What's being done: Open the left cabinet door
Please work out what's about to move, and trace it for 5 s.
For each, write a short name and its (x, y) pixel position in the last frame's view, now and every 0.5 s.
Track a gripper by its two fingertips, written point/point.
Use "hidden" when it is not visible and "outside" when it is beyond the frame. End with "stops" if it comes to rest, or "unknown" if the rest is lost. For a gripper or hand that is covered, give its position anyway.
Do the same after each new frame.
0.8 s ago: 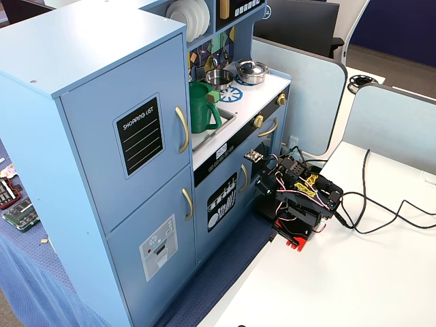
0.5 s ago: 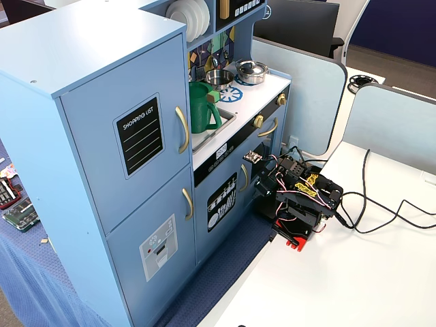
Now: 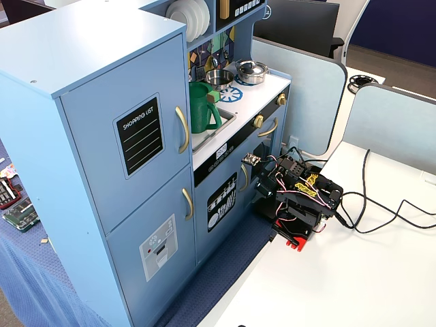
blue cabinet door with shopping list: (135, 131) (135, 131) (135, 131) (135, 132) (137, 132) (145, 137) (149, 140) (149, 140) (154, 146) (159, 153) (160, 154)
gripper: (260, 195)/(258, 197) (230, 187)/(228, 191) (213, 165)/(213, 170) (194, 134)/(193, 142) (185, 130)/(184, 138) (196, 145)/(198, 153) (222, 139)/(224, 146) (219, 126)/(218, 132) (206, 135)/(205, 142) (212, 152)/(216, 161) (210, 142)/(210, 149)

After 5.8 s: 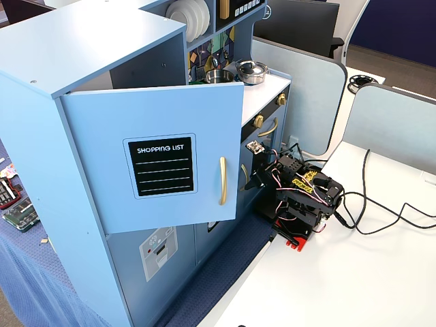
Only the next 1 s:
gripper: (253, 181)/(250, 182) (260, 190)/(259, 190) (262, 192)/(261, 193)

